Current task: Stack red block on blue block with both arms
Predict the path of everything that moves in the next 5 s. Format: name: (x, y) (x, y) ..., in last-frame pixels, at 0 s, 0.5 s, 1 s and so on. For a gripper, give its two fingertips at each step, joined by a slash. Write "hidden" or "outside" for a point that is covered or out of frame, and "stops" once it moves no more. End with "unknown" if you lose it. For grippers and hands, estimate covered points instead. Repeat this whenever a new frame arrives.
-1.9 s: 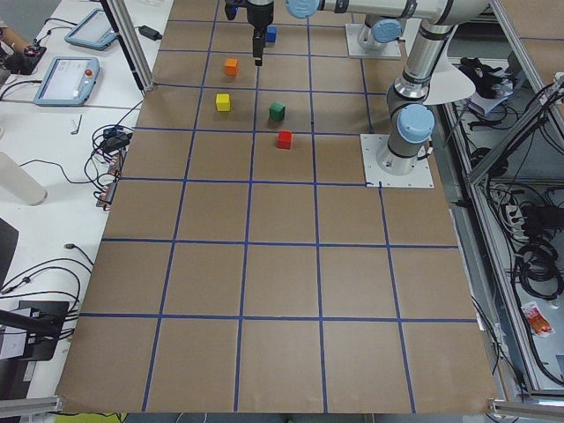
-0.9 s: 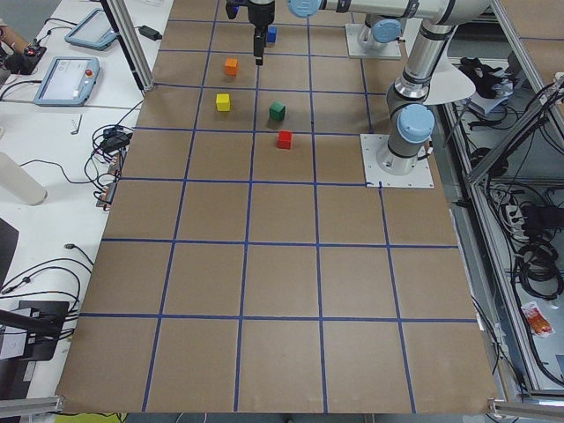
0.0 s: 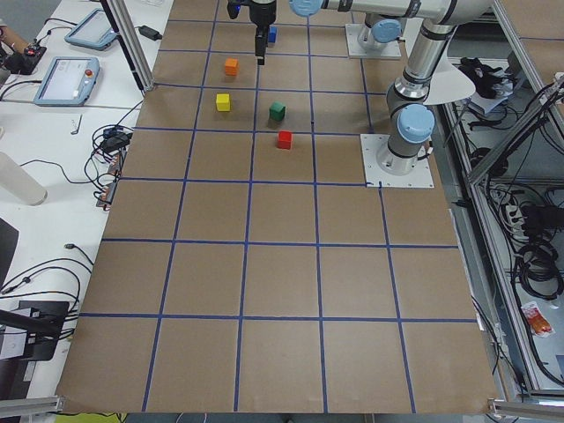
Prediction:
red block: (285, 139) (285, 139) (285, 139) (285, 139) (285, 139) (285, 139) (282, 132) (272, 111) (262, 89) (256, 82) (255, 84)
robot's left gripper: (262, 65)/(266, 49) (264, 66)/(267, 50) (267, 85)/(270, 68) (273, 128)/(276, 110) (285, 148)/(288, 130) (285, 150)/(288, 133) (280, 144)/(283, 134) (267, 118)/(269, 108) (259, 90)/(260, 80) (255, 87)/(256, 78) (256, 91)/(257, 83)

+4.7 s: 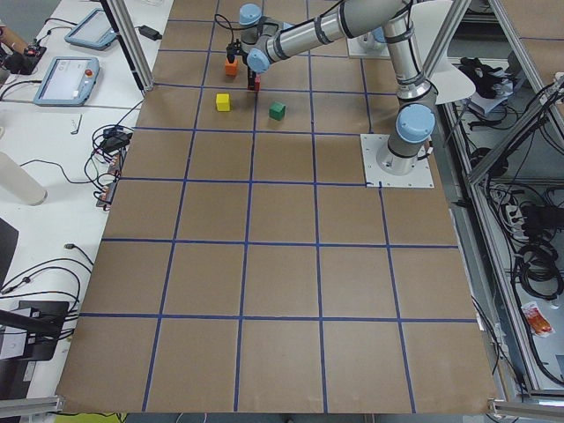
red block: (254, 83) (255, 84) (256, 85) (256, 85) (256, 85) (256, 85) (256, 85) (256, 85) (256, 86) (256, 87) (254, 66)
robot's left gripper: (254, 88)/(255, 80) (258, 91)/(259, 83) (255, 91)/(257, 77) (250, 74)/(253, 58) (253, 57)/(256, 40) (264, 65)/(265, 48) (264, 73)/(265, 56) stops
robot's right gripper: outside outside outside outside (268, 1)/outside (256, 32)/(256, 19) (256, 63)/(255, 50) (260, 81)/(260, 69) (262, 89)/(262, 77) (262, 91)/(262, 81) (259, 86)/(259, 79)

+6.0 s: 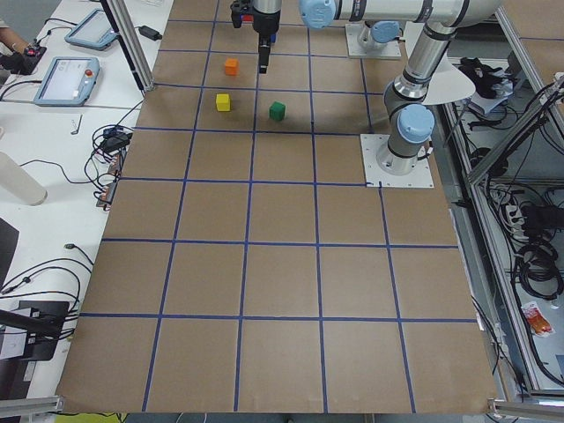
robot's right gripper: (251, 20)/(254, 14) (262, 8)/(264, 2) (268, 18)/(269, 11) (269, 24)/(270, 18) (272, 23)/(274, 17) (275, 26)/(276, 20) (275, 27)/(276, 21) (275, 27)/(276, 19) (272, 22)/(274, 11) outside outside

